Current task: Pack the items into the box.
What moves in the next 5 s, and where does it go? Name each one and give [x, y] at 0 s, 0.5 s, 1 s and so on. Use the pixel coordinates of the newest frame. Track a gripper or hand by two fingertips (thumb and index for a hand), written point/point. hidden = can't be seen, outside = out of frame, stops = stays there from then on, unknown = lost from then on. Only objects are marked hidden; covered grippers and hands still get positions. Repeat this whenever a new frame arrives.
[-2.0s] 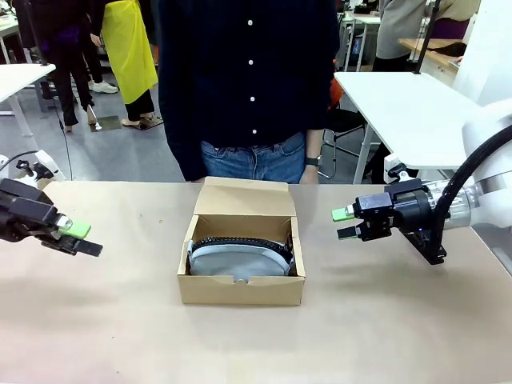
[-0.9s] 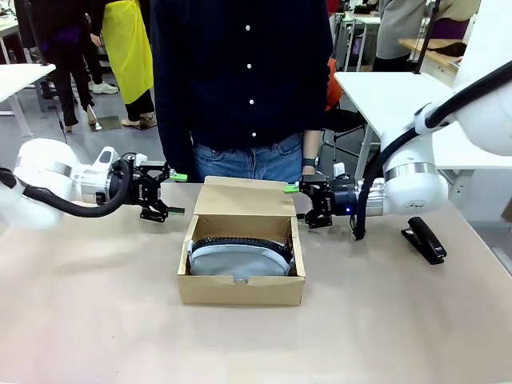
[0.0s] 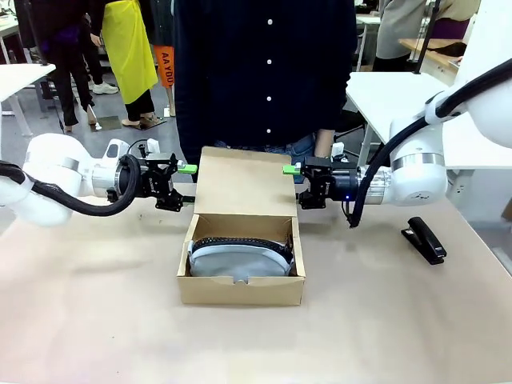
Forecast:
brown cardboard box: [243, 230] [244, 222] [243, 223] [243, 224] [243, 227] [243, 232] [242, 242] [242, 255] [242, 261] stops
hand on the right: [310, 174]/[314, 189] [322, 174]/[326, 189] [327, 174]/[330, 189] [327, 174]/[330, 189] [323, 174]/[326, 189] [315, 185]/[320, 199] [310, 190]/[316, 203] stops
robot's left gripper: [196, 171]/[199, 199] [191, 161]/[198, 187] [193, 159]/[200, 184] [193, 159]/[200, 184] [206, 171]/[209, 189] [213, 178]/[214, 184] [204, 201]/[210, 199] [179, 216]/[187, 209] [143, 203]/[154, 194] [193, 205]/[200, 195] [199, 243]/[207, 229]
robot's right gripper: [283, 197]/[283, 170] [286, 195]/[289, 171] [287, 192]/[291, 170] [286, 193]/[290, 171] [283, 188]/[287, 171] [279, 192]/[284, 189] [283, 199]/[288, 205] [304, 214]/[309, 223] [331, 191]/[338, 196] [294, 208]/[299, 220] [283, 228]/[286, 243]

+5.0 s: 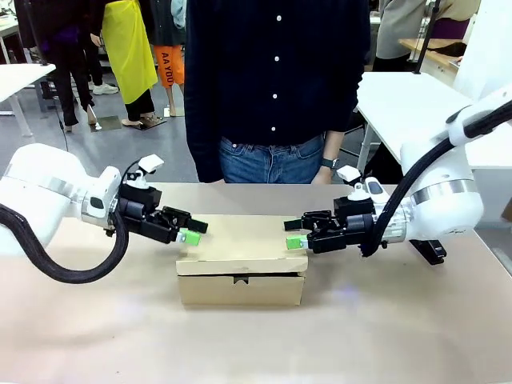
brown cardboard box: [242, 261] [242, 261] [242, 261] [242, 261] [242, 261] [242, 261] [241, 261] [241, 261] [249, 253] [256, 246] [264, 238]
hand on the left: outside outside outside outside outside outside outside [188, 206]/[189, 231] [185, 203]/[192, 229] [182, 201]/[196, 227] [179, 198]/[199, 226]
hand on the right: [310, 190]/[315, 203] [310, 190]/[315, 203] [309, 190]/[315, 203] [308, 189]/[314, 202] [308, 188]/[313, 201] [307, 186]/[313, 200] [308, 200]/[308, 221] [308, 214]/[303, 242] [309, 206]/[306, 232] [310, 198]/[308, 222] [311, 190]/[310, 212]
robot's left gripper: [199, 243]/[207, 229] [199, 252]/[207, 233] [197, 236]/[203, 217] [152, 195]/[168, 189] [62, 166]/[77, 189] [54, 165]/[68, 190] stops
robot's right gripper: [283, 228]/[286, 243] [281, 234]/[283, 252] [281, 232]/[286, 253] [328, 189]/[339, 194] [399, 182]/[412, 159] [405, 185]/[417, 162] stops

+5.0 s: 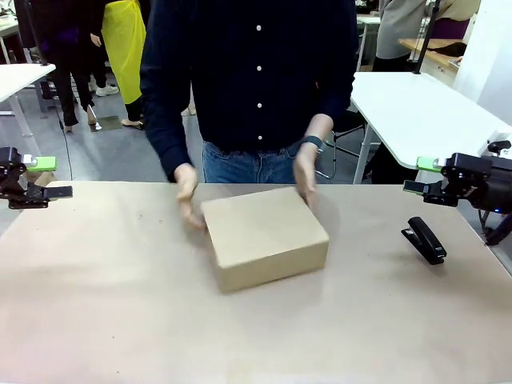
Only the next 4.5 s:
hand on the left: [179, 198]/[199, 226] [210, 190]/[213, 205] [223, 190]/[218, 200] [226, 194]/[218, 201] [228, 197]/[225, 204] [230, 188]/[225, 200] [219, 184]/[212, 188] outside outside outside
hand on the right: [311, 190]/[310, 212] [302, 189]/[302, 211] [298, 191]/[299, 211] [296, 196]/[300, 212] [294, 198]/[297, 212] [288, 192]/[297, 207] [283, 182]/[290, 188] [289, 188]/[295, 199] [292, 191]/[298, 204] [294, 192]/[299, 205]

